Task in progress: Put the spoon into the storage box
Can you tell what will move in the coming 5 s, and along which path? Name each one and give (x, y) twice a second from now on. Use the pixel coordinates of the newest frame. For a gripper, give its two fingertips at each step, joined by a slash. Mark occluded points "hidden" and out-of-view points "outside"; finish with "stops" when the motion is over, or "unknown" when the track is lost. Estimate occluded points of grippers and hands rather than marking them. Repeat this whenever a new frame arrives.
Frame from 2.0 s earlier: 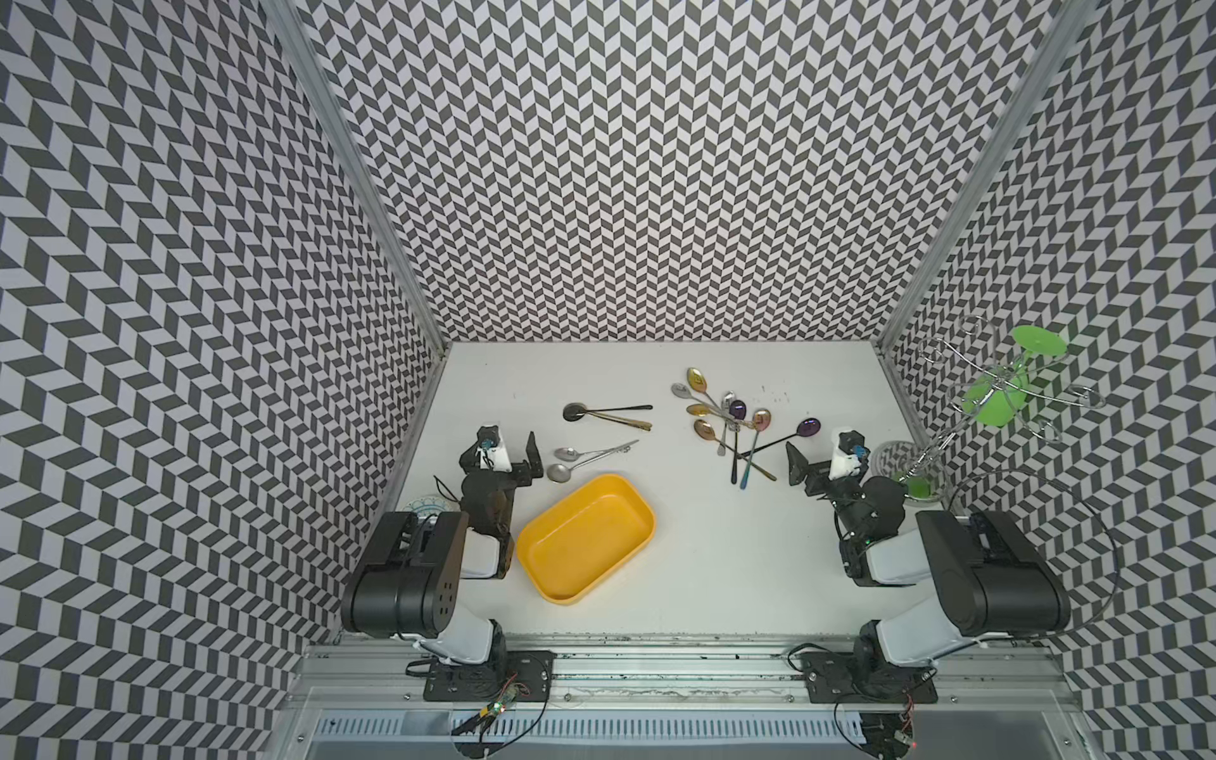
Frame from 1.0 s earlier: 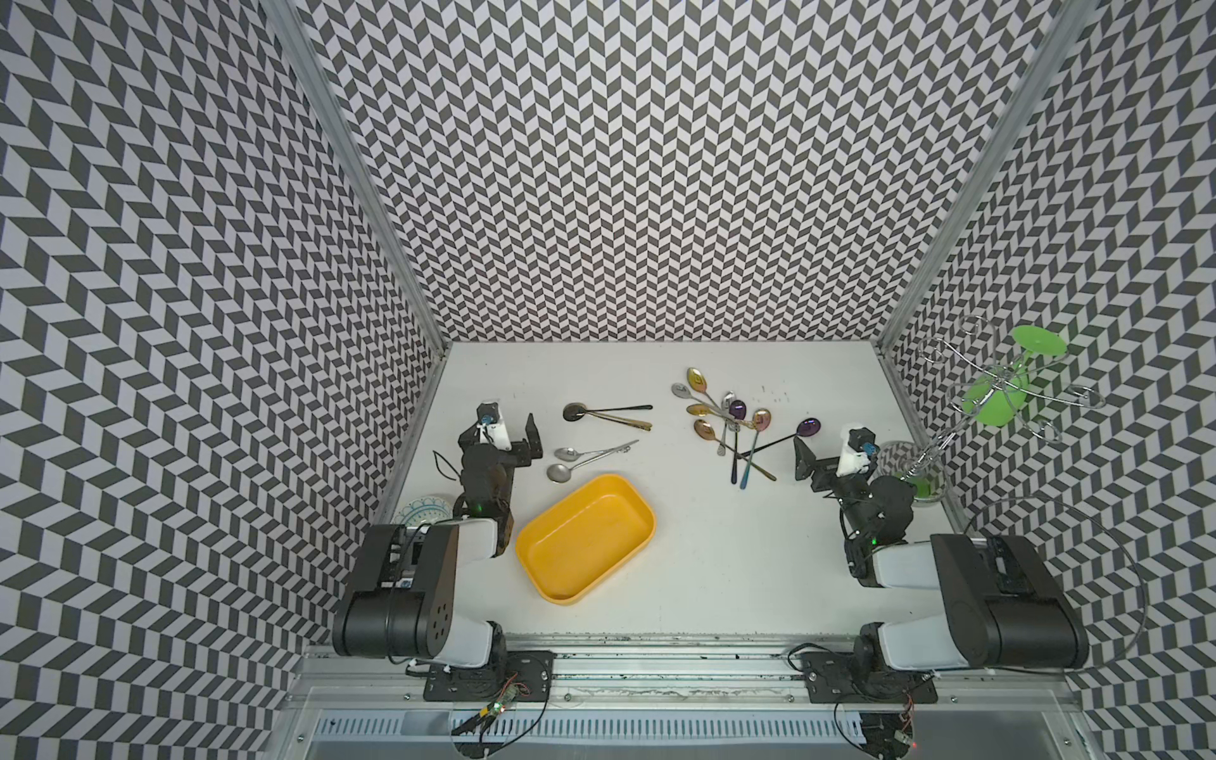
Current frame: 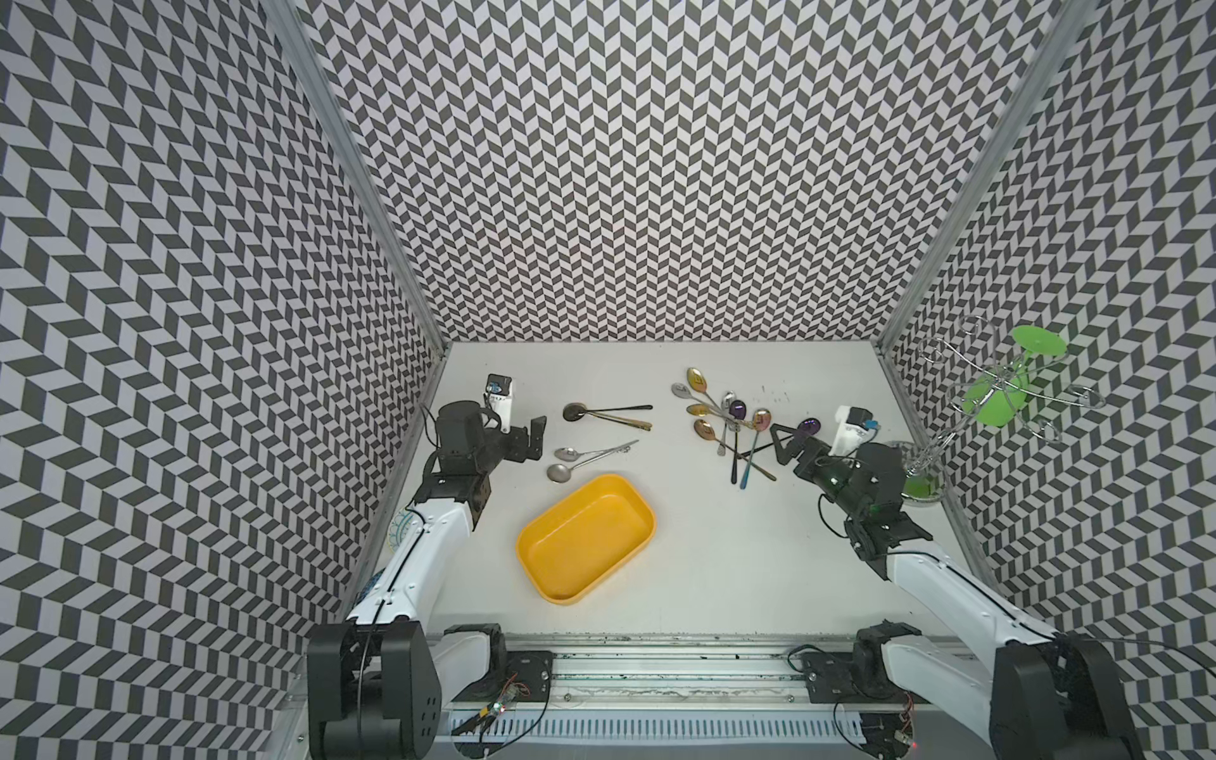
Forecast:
yellow storage box: (585, 538) (585, 538) (585, 538) (596, 538) (642, 513) (648, 507) (648, 507) (648, 507) (648, 507) (673, 506) (686, 489)
robot's left gripper: (497, 410)/(544, 420) (495, 413)/(541, 424) (494, 412)/(541, 423) (493, 413)/(540, 423) (499, 414)/(545, 425) (559, 420)/(598, 440) (617, 444)/(649, 473) (646, 449)/(671, 468) (657, 454)/(666, 460) (662, 455)/(664, 456) (654, 449)/(657, 448)
robot's right gripper: (770, 428)/(798, 441) (655, 465)/(692, 454) (624, 508)/(662, 485) (644, 517)/(684, 494) (685, 485)/(725, 468) (694, 460)/(737, 444) (737, 447)/(788, 432) (763, 457)/(817, 443) stops

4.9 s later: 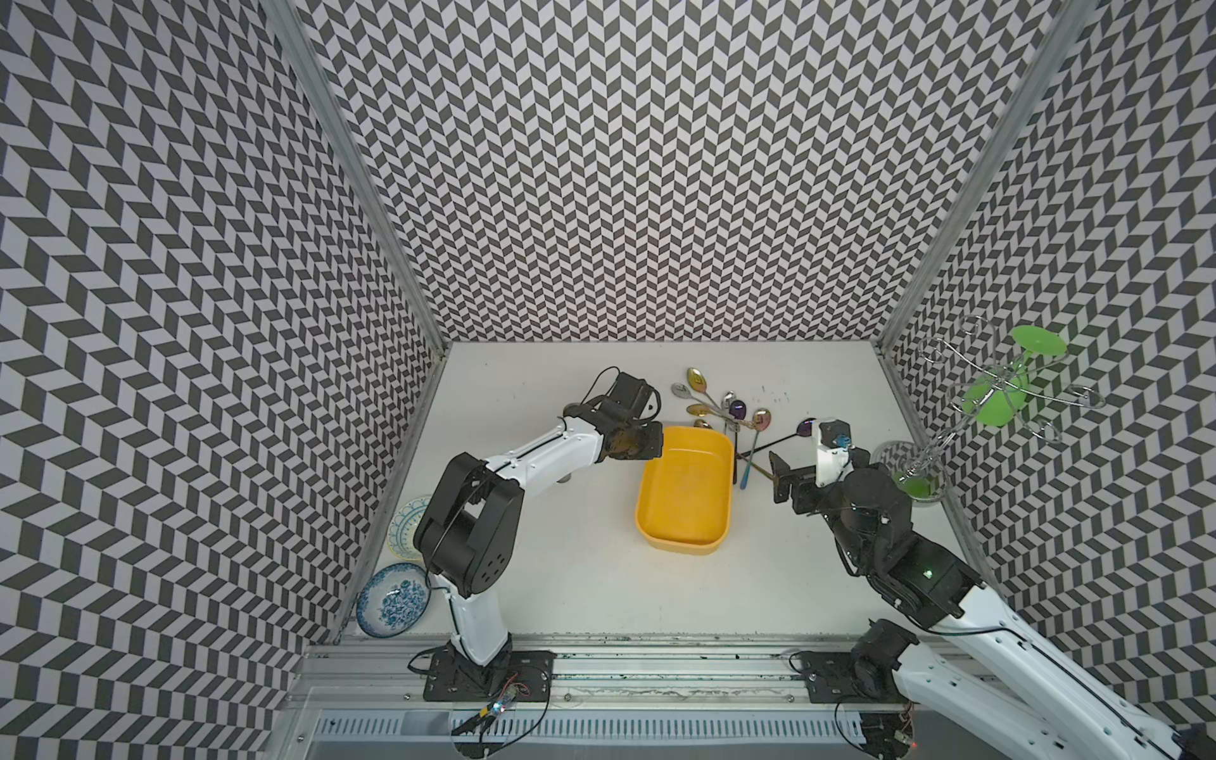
robot's left gripper: (655, 446)/(658, 446) (649, 461)/(651, 460) (645, 457)/(648, 456) (638, 457)/(650, 455) (632, 444)/(664, 442) (632, 408)/(679, 421) (613, 398)/(658, 419) (524, 400)/(571, 403) (487, 401)/(533, 395) stops
robot's right gripper: (771, 454)/(827, 442) (771, 455)/(827, 444) (771, 455)/(827, 444) (771, 455)/(827, 444) (771, 454)/(827, 443) (762, 450)/(817, 440) (747, 425)/(799, 424) (739, 425)/(788, 429) (730, 440)/(773, 445) (744, 430)/(768, 434) (749, 436)/(764, 439)

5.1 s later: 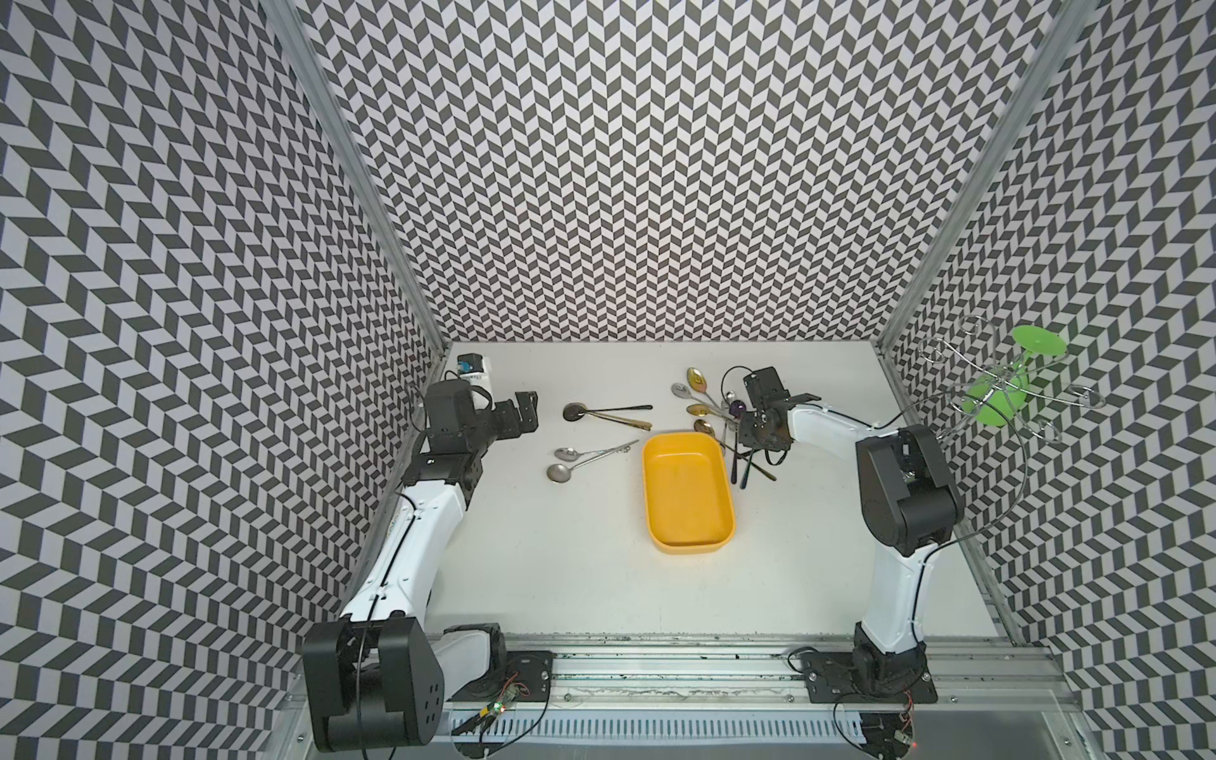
copper spoon with blue handle: (754, 445) (756, 448) (758, 452) (769, 442) (735, 446) (691, 471) (669, 484) stops
robot's left gripper: (488, 402)/(534, 395) (488, 402)/(534, 395) (489, 402)/(534, 395) (489, 402)/(535, 395) (486, 402)/(532, 395) (485, 402)/(530, 395) (485, 402)/(530, 395) (488, 405)/(533, 399) (490, 411)/(536, 408) (504, 442)/(547, 442) (521, 463)/(556, 461)
robot's right gripper: (750, 437)/(764, 439) (753, 437)/(759, 438) (759, 441)/(760, 441) (775, 433)/(776, 433) (729, 435)/(731, 435) (677, 458)/(678, 458) (661, 475)/(662, 475) (653, 482)/(655, 482) (654, 473)/(666, 473) (692, 431)/(710, 430) (740, 425)/(782, 421)

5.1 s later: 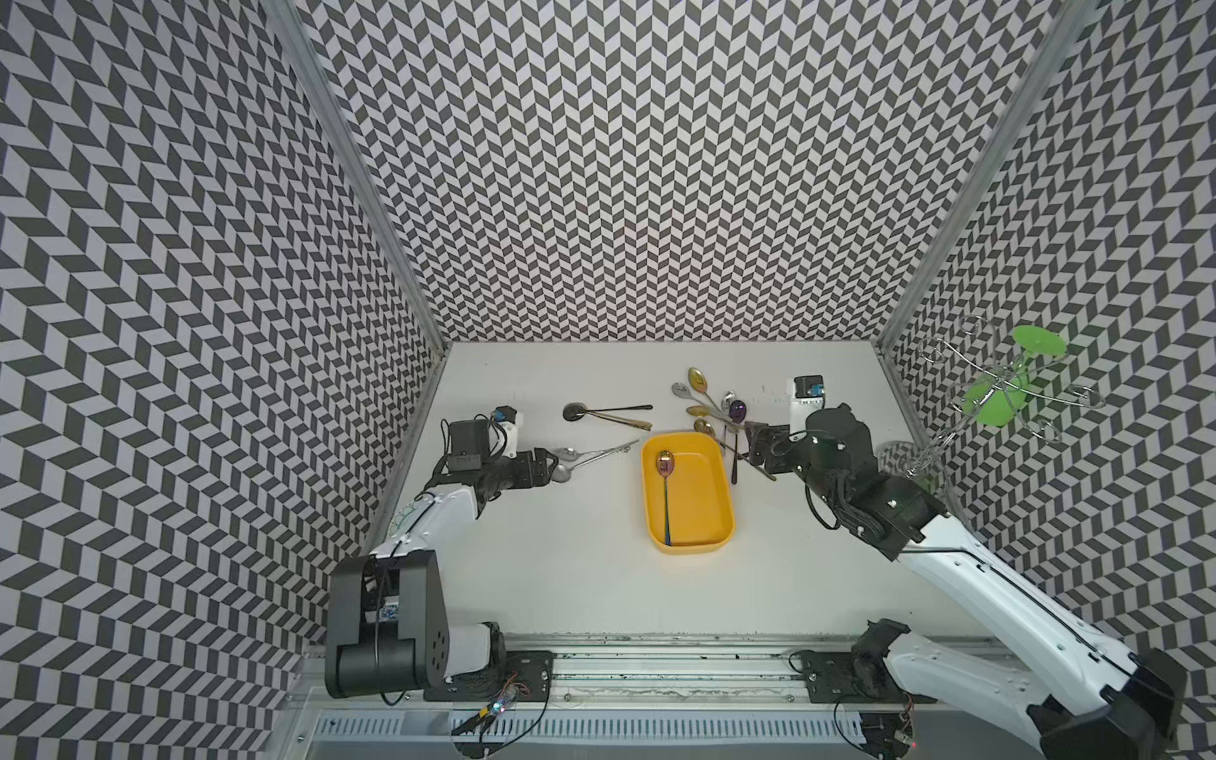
ornate silver spoon: (591, 452) (591, 452) (591, 452) (592, 452) (593, 452) (593, 415) (589, 359) (629, 374) (671, 404) (698, 426) (703, 439)
robot's left gripper: (524, 462)/(557, 460) (534, 451)/(559, 447) (548, 456)/(567, 452) (557, 457)/(571, 454) (563, 457)/(567, 456) (563, 433)/(565, 433) (555, 362)/(557, 362) (612, 357)/(614, 358) (663, 396)/(663, 398) (679, 409)/(679, 411) (683, 412)/(683, 414)
robot's right gripper: (746, 425)/(791, 421) (773, 440)/(828, 436) (779, 436)/(835, 433) (779, 437)/(835, 434) (779, 438)/(835, 435) (779, 437)/(835, 434) (771, 447)/(826, 438) (745, 433)/(793, 410) (703, 444)/(735, 414) (689, 449)/(712, 428) (693, 445)/(698, 441)

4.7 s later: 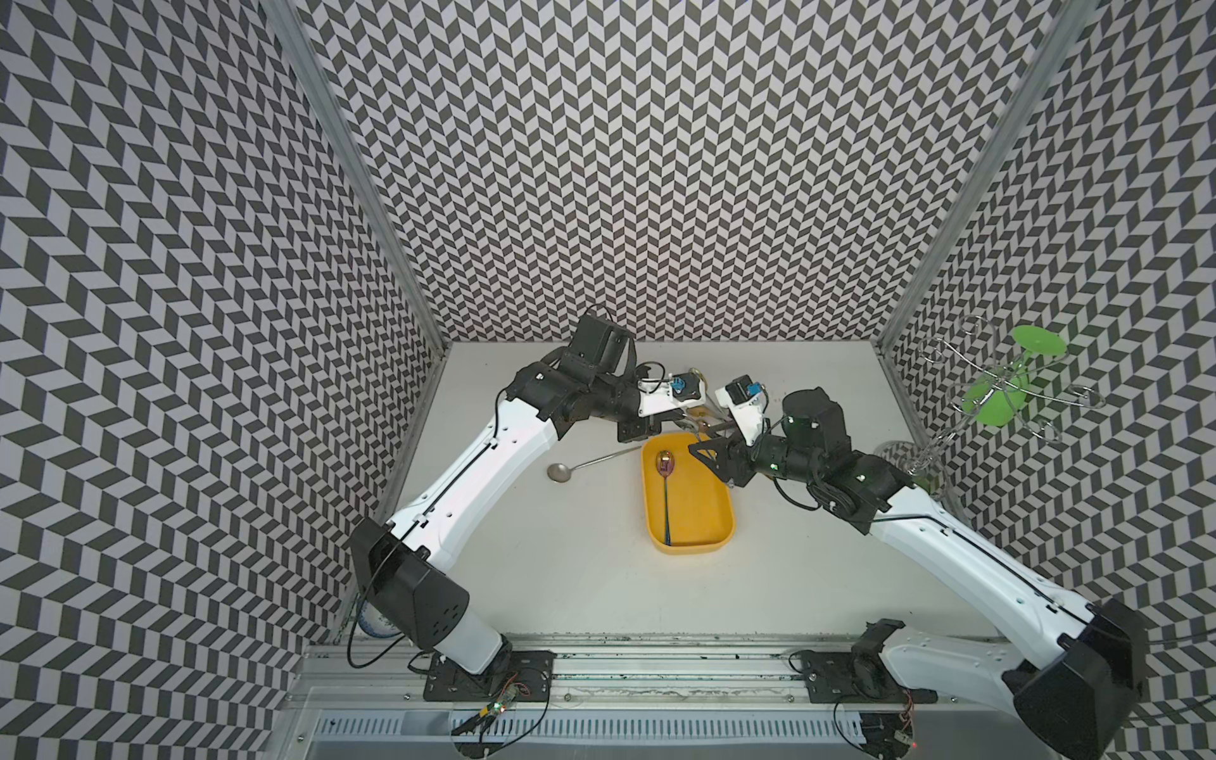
ornate silver spoon: (701, 429) (704, 445) (702, 462) (695, 477) (691, 486) (684, 487) (680, 488) stops
robot's left gripper: (682, 414)/(682, 416) (682, 409)/(683, 418) (660, 366)/(675, 421) (596, 369)/(626, 405) (533, 408)/(573, 425) (511, 443)/(552, 446) (519, 460)/(555, 454) (528, 468)/(559, 459) (531, 470)/(559, 460) stops
robot's right gripper: (689, 449)/(705, 435) (693, 446)/(694, 445) (695, 463)/(696, 462) (686, 479)/(687, 478) (683, 490)/(685, 490) (677, 483)/(678, 483) (673, 486)/(674, 486) (667, 482)/(679, 486) (674, 452)/(694, 456) (690, 442)/(723, 443) (729, 422)/(776, 417)

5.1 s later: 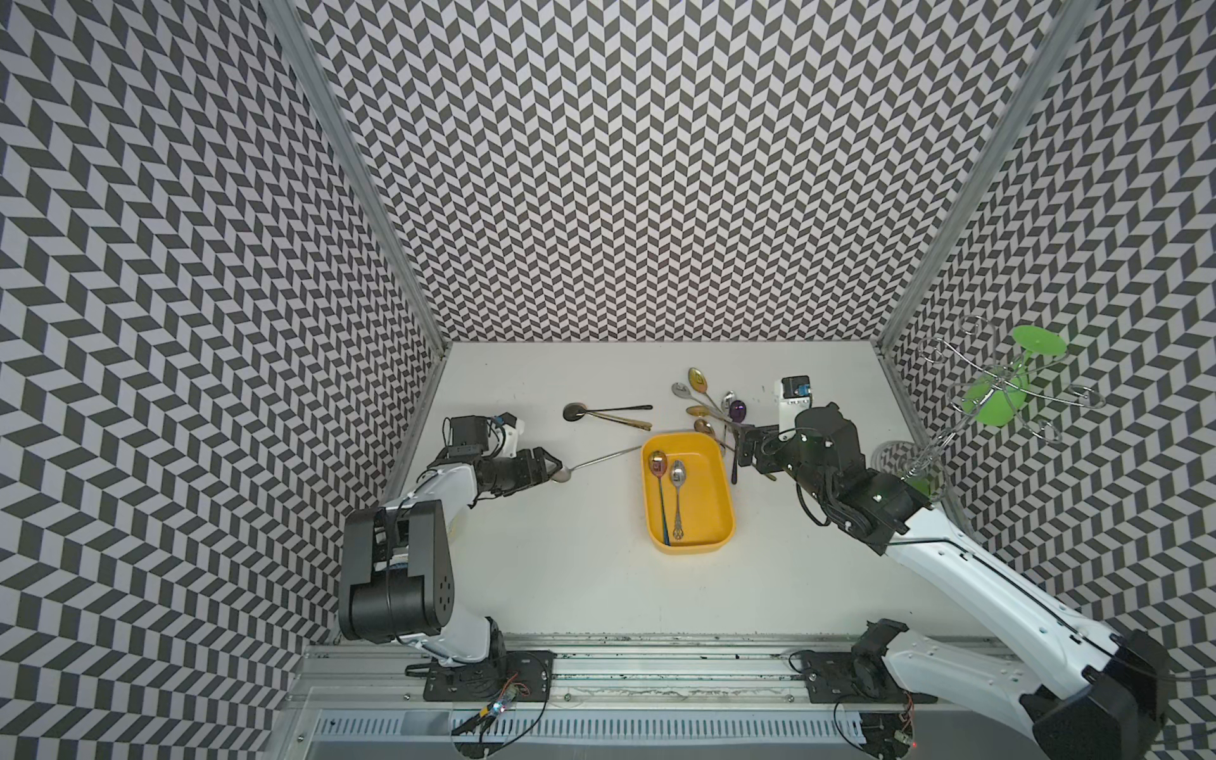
long silver spoon with round bowl: (587, 464) (587, 464) (587, 464) (587, 464) (589, 464) (589, 465) (578, 419) (591, 388) (646, 427) (672, 451) (689, 472)
robot's left gripper: (537, 475)/(562, 465) (538, 476)/(562, 466) (544, 479)/(564, 470) (550, 484)/(567, 476) (553, 478)/(564, 472) (553, 475)/(555, 474) (537, 427)/(538, 427) (552, 375)/(553, 376) (618, 390)/(619, 392) (651, 399)/(651, 401) (661, 402)/(661, 404)
robot's right gripper: (733, 427)/(783, 420) (751, 438)/(803, 429) (758, 433)/(812, 425) (758, 433)/(812, 425) (758, 434)/(812, 427) (757, 433)/(811, 426) (755, 435)/(808, 427) (737, 440)/(785, 424) (701, 444)/(736, 421) (676, 463)/(703, 439) (677, 457)/(685, 451)

